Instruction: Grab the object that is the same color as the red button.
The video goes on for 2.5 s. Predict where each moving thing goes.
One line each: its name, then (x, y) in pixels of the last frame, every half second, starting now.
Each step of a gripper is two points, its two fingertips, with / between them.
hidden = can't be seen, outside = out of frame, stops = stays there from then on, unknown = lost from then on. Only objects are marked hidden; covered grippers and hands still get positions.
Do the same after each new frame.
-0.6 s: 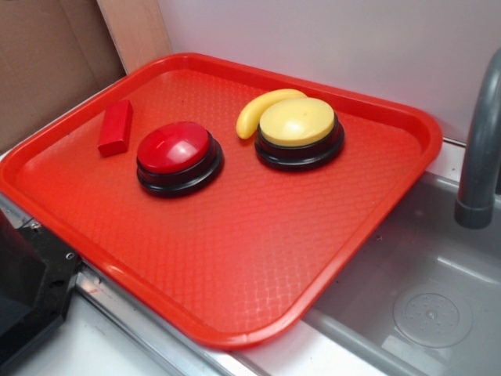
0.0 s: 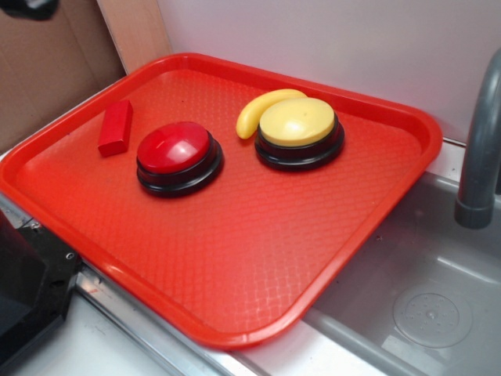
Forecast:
red rectangular block: (115, 128) (115, 128) (115, 128) (115, 128) (110, 121) (99, 102)
robot's right gripper: (7, 19)/(52, 27) (60, 65)/(118, 60) (94, 114)/(145, 105) (107, 145)/(156, 134) (113, 149)/(155, 137) (109, 129)/(144, 125)

